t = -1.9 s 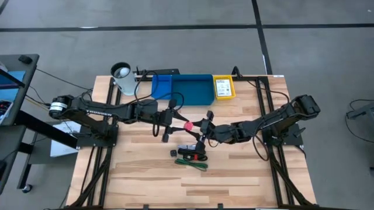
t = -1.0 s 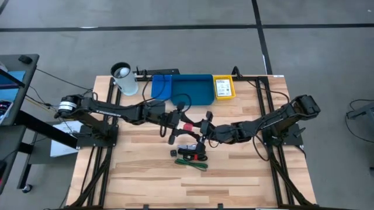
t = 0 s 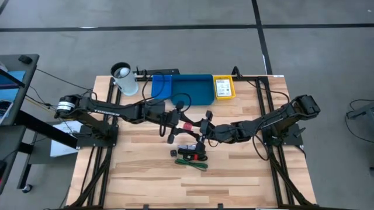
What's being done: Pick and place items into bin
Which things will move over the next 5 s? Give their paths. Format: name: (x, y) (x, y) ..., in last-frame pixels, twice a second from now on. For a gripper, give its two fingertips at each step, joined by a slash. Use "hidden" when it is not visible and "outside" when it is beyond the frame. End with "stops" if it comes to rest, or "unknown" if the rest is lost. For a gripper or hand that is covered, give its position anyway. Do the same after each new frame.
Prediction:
robot's left gripper: (194, 125)/(193, 131) (192, 124)/(191, 130) (192, 124)/(191, 130) (193, 123)/(191, 129) (193, 122)/(191, 128) (193, 119)/(191, 126) (191, 121)/(189, 128) (189, 120)/(187, 127) (188, 118)/(187, 125) (188, 121)/(187, 122) (187, 121)/(187, 123)

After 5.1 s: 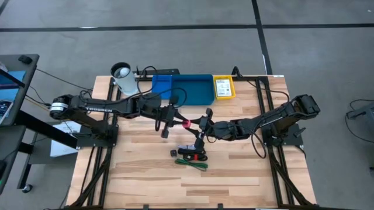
pink cube adapter: (186, 124) (187, 124) (186, 123) (185, 122) (184, 115) (176, 100) (162, 80) hidden hidden hidden (163, 86)
robot's left gripper: (188, 122)/(187, 123) (190, 124)/(190, 124) (189, 124)/(189, 124) (189, 122)/(189, 122) (188, 118)/(188, 119) (178, 95)/(178, 95) (165, 76)/(165, 76) (165, 80)/(165, 80) (164, 81)/(164, 82) (165, 84)/(166, 86) (167, 84)/(169, 86)
robot's right gripper: (186, 127)/(188, 121) (186, 126)/(188, 121) (185, 126)/(187, 120) (184, 125)/(187, 117) (184, 124)/(188, 115) (185, 120)/(189, 111) (188, 114)/(193, 106) (190, 109)/(195, 102) (191, 110)/(196, 102) (191, 110)/(196, 103) (191, 113)/(196, 106)

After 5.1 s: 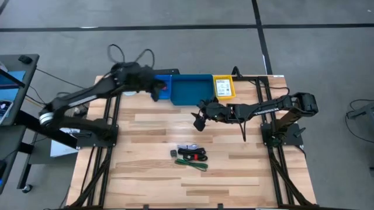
robot's left gripper: (165, 82)/(166, 85) (146, 98)/(146, 101) (150, 113)/(150, 116) (158, 126)/(158, 129) (163, 134)/(163, 139) (164, 143)/(163, 149) (164, 145)/(163, 151) (166, 148)/(164, 154) (168, 150)/(167, 156) (168, 150)/(167, 156) (169, 151)/(167, 160)
robot's right gripper: (191, 113)/(196, 106) (202, 109)/(207, 101) (208, 109)/(213, 101) (211, 105)/(217, 98) (211, 107)/(218, 99) (213, 110)/(219, 103) (213, 112)/(219, 104) stops

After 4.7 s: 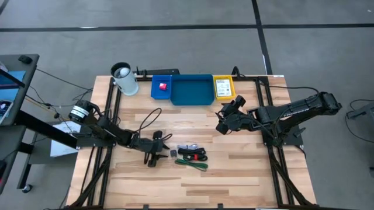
robot's left gripper: (168, 151)/(166, 157) (171, 150)/(169, 160) (171, 149)/(169, 159) (174, 147)/(172, 157) (175, 149)/(173, 158) (176, 149)/(174, 158) (176, 148)/(174, 158) (180, 151)/(179, 161) (179, 152)/(178, 161) stops

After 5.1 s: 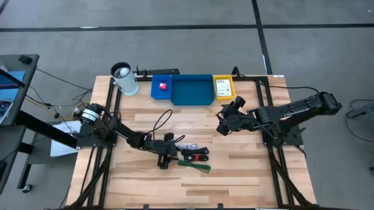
small black adapter: (174, 153) (172, 154) hidden hidden hidden hidden hidden hidden hidden hidden (161, 93)
robot's left gripper: (176, 153)/(175, 160) (174, 156)/(173, 161) (167, 144)/(166, 149) (163, 123)/(164, 128) (159, 91)/(162, 95) (161, 83)/(164, 86) (161, 80)/(165, 82) (159, 78)/(163, 81) (160, 79)/(165, 82) (166, 90)/(169, 95) (148, 96)/(149, 102)
robot's right gripper: (216, 114)/(221, 106) (216, 113)/(221, 105) (213, 105)/(219, 97) (213, 103)/(219, 95) (213, 101)/(220, 93) (215, 97)/(221, 90) (215, 97)/(222, 90) (215, 97)/(222, 90) (215, 97)/(221, 90) (211, 106)/(217, 99) (206, 127)/(210, 119)

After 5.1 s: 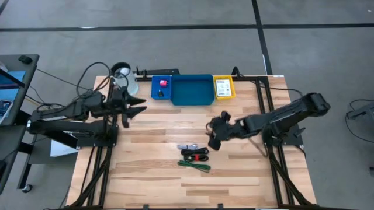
green cable bundle: (194, 166) (194, 166) (194, 166) (194, 166) (194, 166) (194, 166) (190, 156) (184, 140) (178, 124) (188, 96) (192, 85)
robot's left gripper: (146, 100)/(147, 106) (142, 111)/(142, 117) (142, 112)/(142, 118) (141, 114)/(141, 120) (141, 114)/(141, 120) (141, 114)/(141, 120) (141, 114)/(141, 120) (141, 114)/(141, 120) (141, 114)/(142, 119) (141, 113)/(142, 118) (141, 109)/(142, 114)
robot's right gripper: (205, 133)/(209, 125) (199, 164)/(202, 155) (194, 175)/(196, 166) (195, 173)/(197, 167) (195, 172)/(197, 164) (198, 171)/(199, 163) (198, 172)/(198, 171) (188, 172)/(188, 171) (184, 127)/(184, 126) (196, 89)/(196, 89) (199, 91)/(200, 86)

